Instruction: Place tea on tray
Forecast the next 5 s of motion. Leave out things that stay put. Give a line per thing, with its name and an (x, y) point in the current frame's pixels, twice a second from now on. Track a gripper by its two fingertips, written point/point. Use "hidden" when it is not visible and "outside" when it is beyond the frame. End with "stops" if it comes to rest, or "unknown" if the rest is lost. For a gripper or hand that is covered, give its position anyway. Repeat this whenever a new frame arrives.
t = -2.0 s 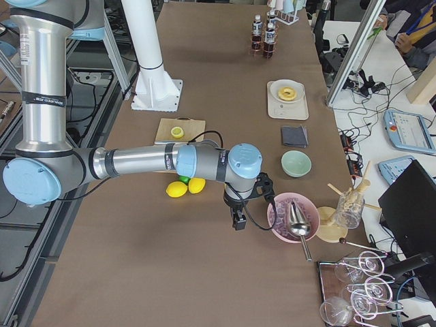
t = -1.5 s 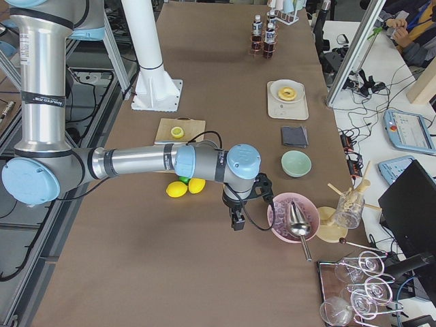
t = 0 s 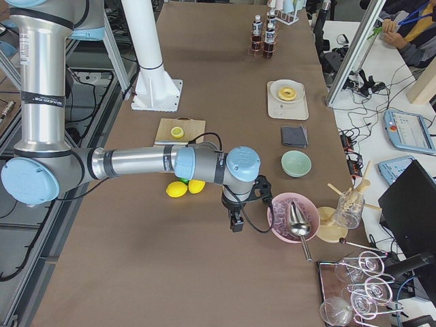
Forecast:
robot's left gripper: outside outside outside outside outside (243, 1)/(242, 6) (251, 8)/(250, 13) (254, 13)/(252, 19) (256, 15)/(254, 20) stops

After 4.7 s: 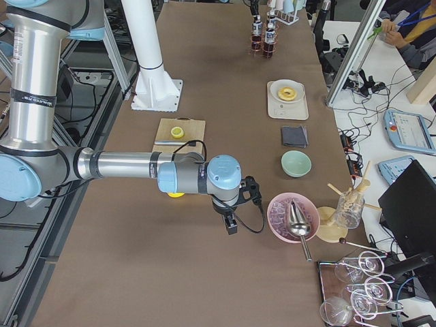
tea bottle with white cap: (257, 34) (256, 34) (258, 22) (253, 16) (244, 24) (238, 49) (232, 75) (230, 81) (229, 85) stops
robot's left gripper: (257, 17)/(255, 21) (257, 19)/(256, 21) (259, 8)/(258, 10) outside (244, 5)/(244, 7) (236, 37)/(236, 39) (232, 60)/(232, 63) (231, 67)/(231, 70) (230, 68)/(230, 71) (228, 57)/(228, 65) (237, 42)/(237, 49)
robot's right gripper: (222, 205)/(230, 228) (222, 205)/(230, 229) (221, 206)/(229, 229) (222, 205)/(230, 228) (224, 200)/(232, 224) (223, 195)/(231, 218) (222, 191)/(230, 214) (223, 189)/(231, 212) (225, 188)/(234, 211) (238, 158)/(247, 179) (245, 101)/(251, 119)

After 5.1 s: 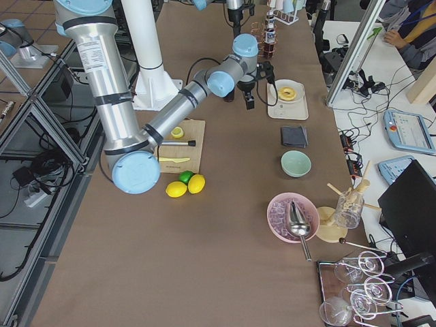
tea bottle with white cap: (229, 85) (229, 85) (229, 85) (229, 85) (229, 85) (229, 85) (229, 85) (250, 83) (275, 81) (295, 92) (294, 97)
robot's left gripper: (239, 40)/(238, 47) (246, 31)/(244, 37) (246, 28)/(245, 34) stops
robot's right gripper: (244, 93)/(249, 109) (232, 62)/(235, 76) (227, 56)/(229, 68) (228, 60)/(230, 70) (229, 64)/(230, 72) (230, 66)/(231, 74) (230, 67)/(231, 74) (241, 64)/(241, 68) (276, 63)/(277, 67) (300, 75)/(301, 79) (298, 80)/(300, 84)

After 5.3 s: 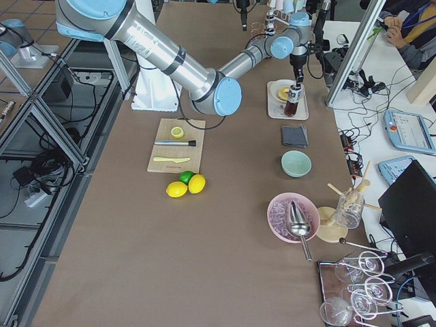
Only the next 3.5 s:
robot's left gripper: (245, 26)/(244, 32) (244, 27)/(244, 32) (246, 18)/(247, 23) outside/(249, 1) outside outside stops
robot's right gripper: (297, 83)/(298, 87) (295, 82)/(297, 86) (297, 76)/(301, 88) (291, 98)/(298, 113) (267, 138)/(275, 155) (249, 182)/(254, 204) (240, 205)/(244, 230) (242, 203)/(246, 228)

